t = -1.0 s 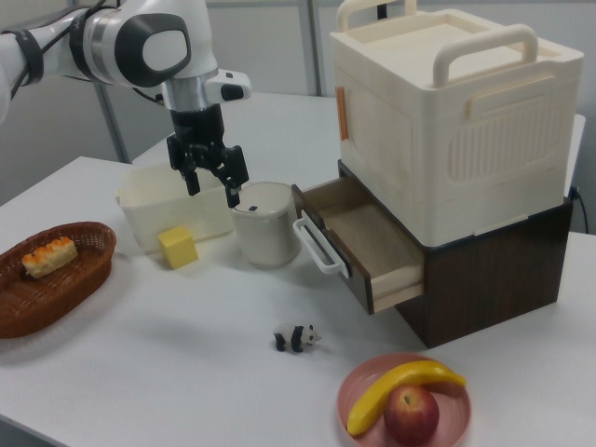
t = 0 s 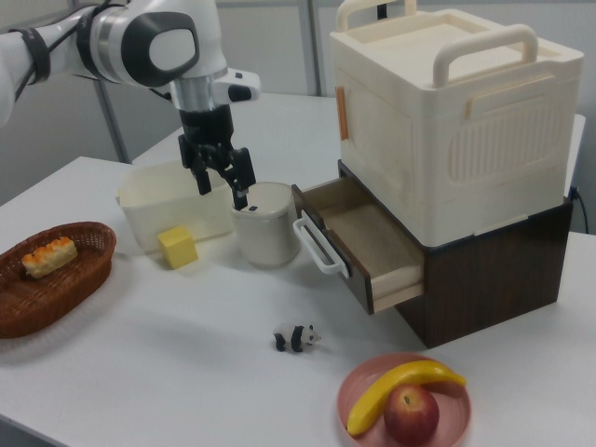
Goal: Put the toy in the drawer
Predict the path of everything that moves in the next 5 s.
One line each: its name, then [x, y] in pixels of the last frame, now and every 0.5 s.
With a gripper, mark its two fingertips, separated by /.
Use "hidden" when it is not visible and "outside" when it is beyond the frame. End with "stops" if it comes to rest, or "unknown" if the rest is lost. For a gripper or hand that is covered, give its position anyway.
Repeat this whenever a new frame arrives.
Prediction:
toy panda: [297, 338] [297, 338] [297, 338] [296, 338] [295, 339] [293, 280] [290, 201] [320, 200] [355, 227] [361, 232] [367, 238]
black robot gripper: [205, 193]/[241, 208] [228, 233]/[254, 248] [251, 274]/[267, 289] [268, 304]/[280, 320] [285, 330]/[294, 349] [287, 278]/[295, 295] [285, 198]/[292, 214] [315, 193]/[324, 209] [339, 212]/[353, 228] [298, 203]/[318, 218] [258, 193]/[283, 208]

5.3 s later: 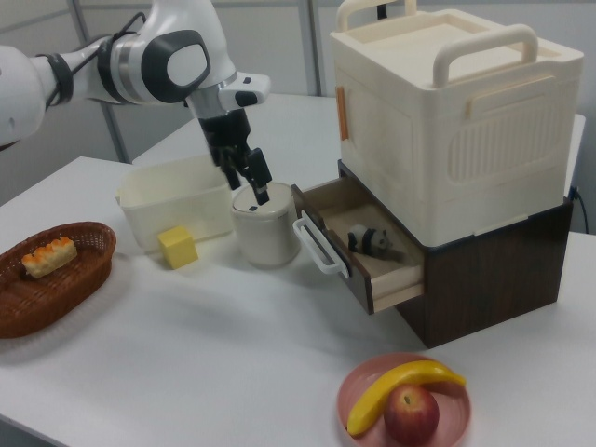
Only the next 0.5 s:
black robot gripper: [236, 188]/[264, 202] [213, 184]/[249, 196]

